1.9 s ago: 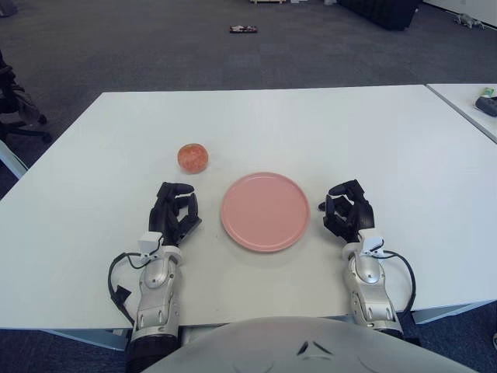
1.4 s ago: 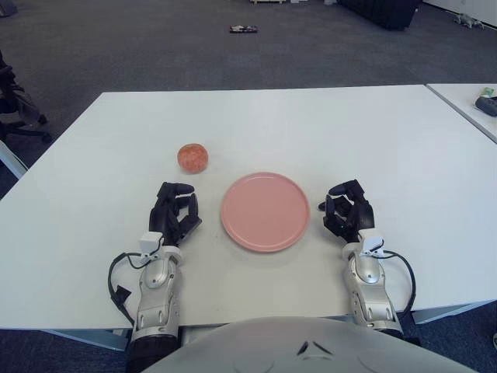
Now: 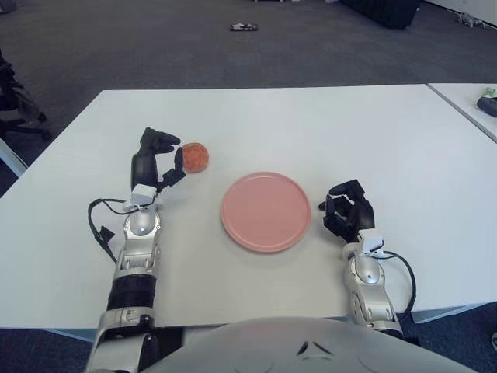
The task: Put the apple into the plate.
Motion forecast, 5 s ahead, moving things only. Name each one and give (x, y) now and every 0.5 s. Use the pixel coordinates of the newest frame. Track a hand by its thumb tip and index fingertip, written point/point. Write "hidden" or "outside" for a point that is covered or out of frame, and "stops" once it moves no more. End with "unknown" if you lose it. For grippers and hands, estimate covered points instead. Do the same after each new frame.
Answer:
left robot hand: (180, 148)/(179, 141) (194, 153)/(187, 124) (208, 158)/(195, 107) (210, 173)/(206, 121) (209, 175)/(204, 126) (204, 173)/(200, 127) (203, 170)/(196, 125) (205, 168)/(199, 126) (206, 167)/(201, 126) (205, 167)/(203, 130) (197, 169)/(201, 138)

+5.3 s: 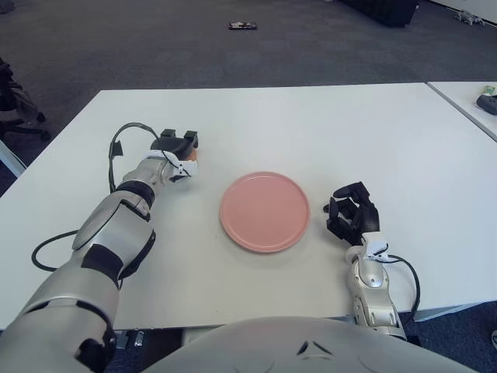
red apple: (183, 155) (182, 155) (181, 155) (180, 156) (180, 156) (182, 157) (190, 155) (196, 150) (211, 143) (233, 156) (257, 175)
left robot hand: (189, 169)/(196, 143) (187, 169)/(196, 145) (186, 169)/(195, 146) (185, 170)/(194, 147) (184, 170)/(194, 146) (187, 169)/(197, 146) (194, 167)/(207, 145) (198, 162)/(213, 139) (211, 159)/(230, 131) (230, 173)/(255, 146) (250, 191)/(281, 167)

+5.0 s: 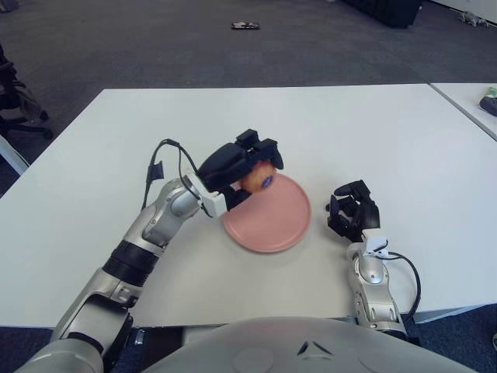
red apple: (257, 175) (264, 204) (271, 220) (275, 216) (276, 214) (277, 215) (275, 219) (271, 221) (268, 224) (262, 223) (264, 221)
left robot hand: (250, 191)/(281, 167) (254, 218)/(289, 204) (259, 233)/(297, 226) (263, 229)/(300, 223) (267, 231)/(306, 217) (271, 238)/(315, 211) (269, 248)/(322, 207) (269, 230)/(315, 188) (268, 212)/(308, 169) (250, 183)/(283, 145) (212, 159)/(248, 122)

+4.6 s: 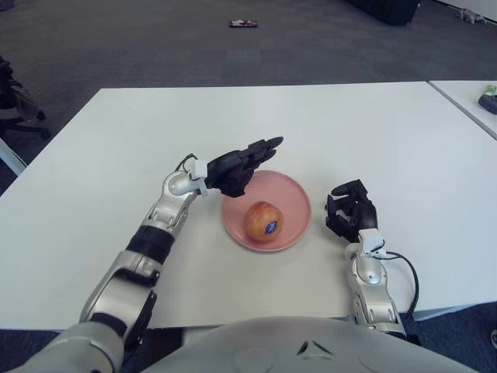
left robot hand: (248, 176)/(282, 138) (203, 155)/(239, 118) (164, 137)/(198, 105) (174, 143)/(186, 130) (184, 154)/(189, 146) (191, 166)/(193, 159) (197, 178)/(197, 170) (199, 184)/(197, 176) (200, 187)/(197, 180) stops

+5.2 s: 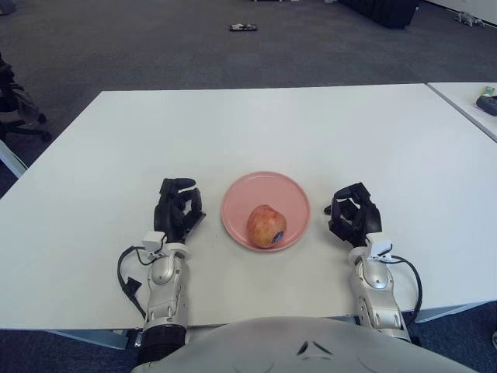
human hand: outside outside outside outside (39, 325)/(56, 318) (133, 251)/(143, 247) (197, 250)/(199, 241) (192, 274)/(194, 262) (173, 284)/(176, 272) (135, 295)/(141, 282) (60, 330)/(74, 312)

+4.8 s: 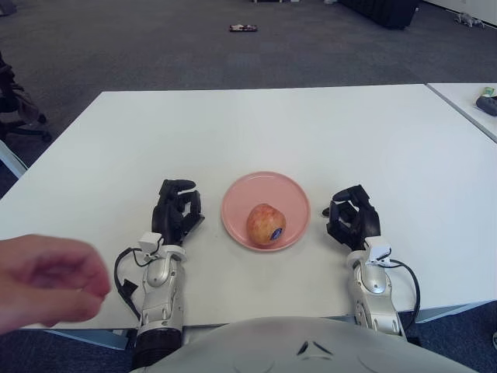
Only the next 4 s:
human hand: (96, 307)/(106, 291) (6, 364)/(27, 342) outside outside outside (2, 371)/(26, 350) (8, 368)/(38, 343) (10, 364)/(41, 343) (12, 359)/(43, 343)

